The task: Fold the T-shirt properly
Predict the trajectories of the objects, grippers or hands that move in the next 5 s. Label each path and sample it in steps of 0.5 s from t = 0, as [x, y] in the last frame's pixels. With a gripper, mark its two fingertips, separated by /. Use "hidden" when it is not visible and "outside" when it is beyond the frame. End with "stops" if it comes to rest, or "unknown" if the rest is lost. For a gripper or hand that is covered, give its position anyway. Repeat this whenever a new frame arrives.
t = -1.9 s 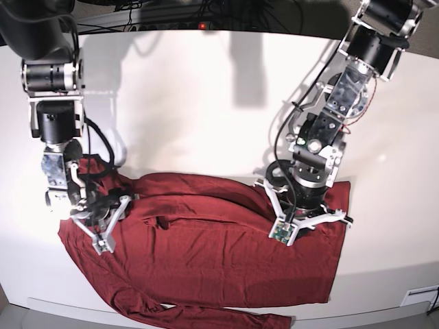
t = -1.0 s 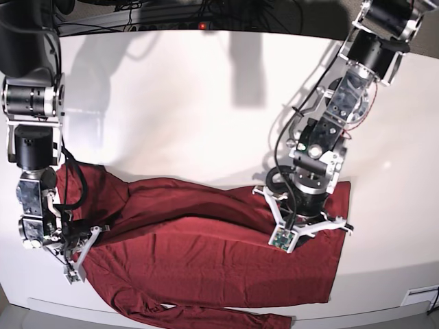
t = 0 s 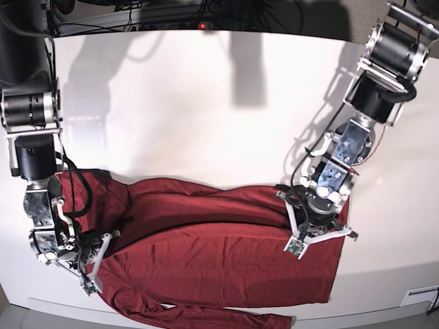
robot's left gripper: [305, 236]/[304, 235] [308, 233]/[307, 232] [308, 233]/[307, 232] [308, 233]/[307, 232] [308, 233]/[307, 232] [308, 232]/[308, 232] [308, 232]/[308, 231] [309, 245]/[308, 244] [320, 253]/[319, 253] [324, 263]/[312, 254] [326, 235]/[313, 232]
robot's right gripper: [105, 257]/[104, 257] [105, 260]/[104, 260] [103, 265]/[103, 265] [96, 257]/[86, 260] [99, 272]/[88, 275] [98, 261]/[87, 264] [96, 273]/[76, 275] [98, 247]/[78, 249] [98, 245]/[78, 247] [97, 248]/[78, 250] [107, 219]/[88, 221]

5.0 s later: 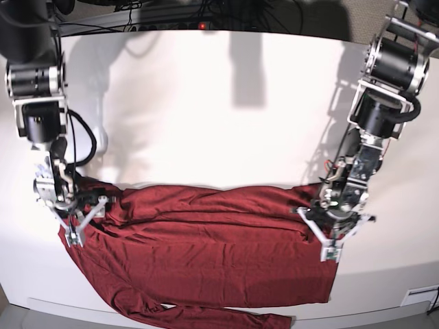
dark red long-sleeved T-shirt: [205, 249] [205, 249] [205, 249] [205, 249] [209, 242] [205, 219] [201, 197] [197, 163] [196, 148] [197, 142] [197, 138]
robot's left gripper: [330, 232]/[318, 231] [341, 204]/[330, 206] [340, 202]/[328, 203] [340, 202]/[328, 202] [350, 184]/[338, 184] [350, 159]/[337, 158] [356, 134]/[343, 132] [357, 94]/[344, 90] [365, 75]/[352, 70] [371, 77]/[358, 73] [374, 84]/[361, 79]
robot's right gripper: [108, 218]/[89, 220] [111, 210]/[92, 213] [112, 201]/[93, 204] [105, 208]/[88, 209] [106, 190]/[89, 194] [95, 154]/[78, 160] [87, 117]/[70, 122] [81, 79]/[63, 85] [84, 63]/[66, 68] [80, 62]/[61, 68] [77, 62]/[58, 68]

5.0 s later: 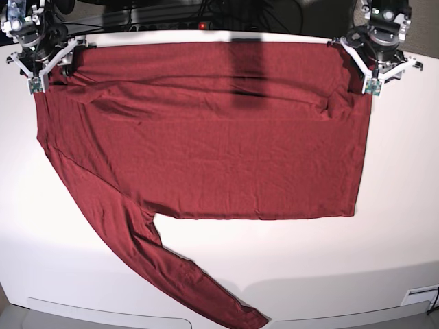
robot's left gripper: [374, 84]/[361, 79] [373, 89]/[360, 85] [374, 106]/[360, 102] [367, 114]/[351, 110] [376, 117]/[342, 108] [373, 131]/[338, 122] [377, 159]/[341, 150] [383, 223]/[344, 217] [392, 259]/[353, 255] [394, 290]/[353, 286] [384, 294]/[342, 289]
robot's right gripper: [77, 63]/[58, 69] [77, 66]/[59, 72] [78, 91]/[59, 99] [86, 107]/[65, 115] [97, 109]/[65, 118] [105, 135]/[72, 140] [108, 177]/[77, 179] [101, 238]/[68, 238] [141, 291]/[103, 297] [152, 325]/outside [150, 322]/outside

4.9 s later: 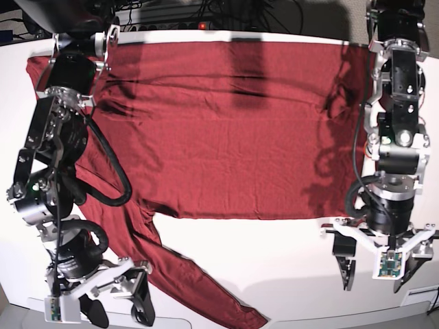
robot's left gripper: [387, 289]/[346, 285] [371, 310]/[335, 304] [373, 280]/[346, 274] [367, 221]/[343, 220] [359, 205]/[336, 207] [340, 206]/[317, 206] [332, 202]/[323, 202] [328, 202]/[326, 202] stops
robot's right gripper: [153, 324]/outside [147, 315]/[112, 319] [175, 305]/[145, 313] [191, 282]/[163, 294] [193, 273]/[165, 284] [193, 274]/[164, 285] [187, 263]/[159, 274] [176, 271]/[148, 279] [163, 232]/[136, 239] [168, 225]/[142, 233] [173, 205]/[148, 215]

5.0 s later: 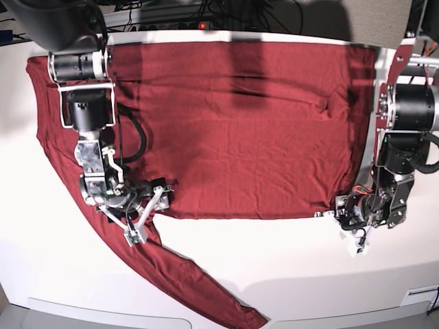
dark red long-sleeved T-shirt: [197, 138] [197, 140] [194, 145] [192, 147] [191, 142] [187, 136] [183, 129] [181, 126] stops
robot's left gripper: [326, 203]/[325, 203] [326, 203]/[325, 203] [326, 208]/[324, 208] [333, 217]/[332, 217] [335, 197]/[333, 196] [333, 183]/[332, 182] [331, 155]/[329, 154] [333, 139]/[331, 138] [346, 133]/[345, 132] [358, 118]/[356, 117] [371, 102]/[370, 101]
robot's right gripper: [173, 205]/[148, 215] [164, 204]/[155, 207] [145, 211]/[143, 211] [144, 221]/[142, 222] [142, 204]/[141, 205] [135, 170]/[133, 171] [117, 152]/[115, 154] [116, 134]/[114, 135] [120, 129]/[118, 130] stops

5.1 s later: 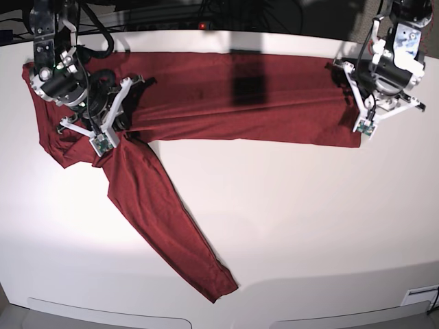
dark red long-sleeved T-shirt: [182, 125] [177, 123] [177, 123] [177, 123] [181, 128] [185, 131] [186, 131] [186, 131] [185, 134] [188, 134] [190, 134]
robot's left gripper: [372, 101]/[370, 100] [390, 106]/[369, 97] [357, 124]/[334, 114] [306, 107]/[283, 97] [326, 124]/[305, 116] [322, 143]/[300, 135] [323, 131]/[299, 126] [293, 133]/[267, 129] [285, 124]/[262, 119] [298, 123]/[275, 118] [293, 130]/[280, 127]
robot's right gripper: [123, 127]/[121, 128] [118, 105]/[99, 117] [134, 117]/[112, 130] [151, 139]/[129, 152] [151, 139]/[130, 151] [146, 120]/[124, 133] stops

